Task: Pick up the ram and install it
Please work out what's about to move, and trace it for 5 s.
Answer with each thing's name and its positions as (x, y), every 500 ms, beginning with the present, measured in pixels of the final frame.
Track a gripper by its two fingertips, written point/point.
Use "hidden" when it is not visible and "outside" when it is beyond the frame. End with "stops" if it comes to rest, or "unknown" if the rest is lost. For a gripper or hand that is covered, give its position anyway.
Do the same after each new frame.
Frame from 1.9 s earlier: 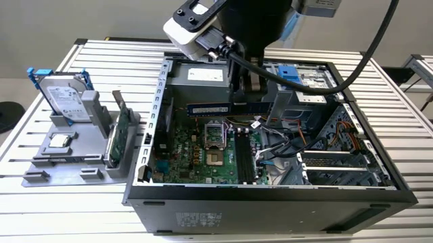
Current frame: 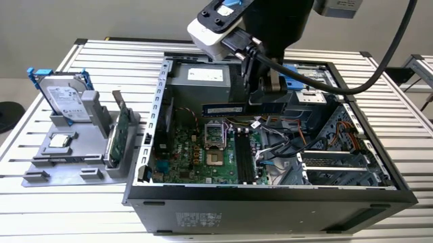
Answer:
blue RAM stick: (244, 109) (246, 110) (250, 110) (253, 110) (255, 110) (257, 110) (259, 110) (261, 110) stops
gripper: (249, 111)/(249, 111) (252, 111)/(252, 111) (255, 111)/(255, 111) (258, 111)/(258, 111) (261, 111)/(261, 111) (262, 111)/(262, 111) (264, 111)/(264, 111) (266, 111)/(266, 111) stops

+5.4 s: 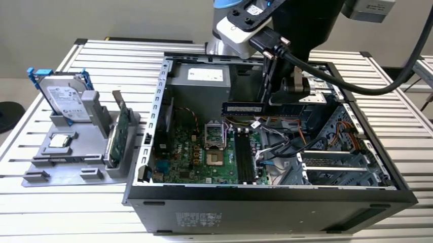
blue RAM stick: (263, 109) (263, 109) (262, 108) (262, 106) (262, 105) (261, 103) (261, 102) (261, 100) stops
gripper: (268, 111)/(268, 111) (268, 111)/(268, 111) (268, 109)/(268, 109) (267, 107)/(267, 107) (266, 106)/(266, 106) (265, 104)/(265, 104) (265, 102)/(265, 102) (264, 101)/(264, 101) stops

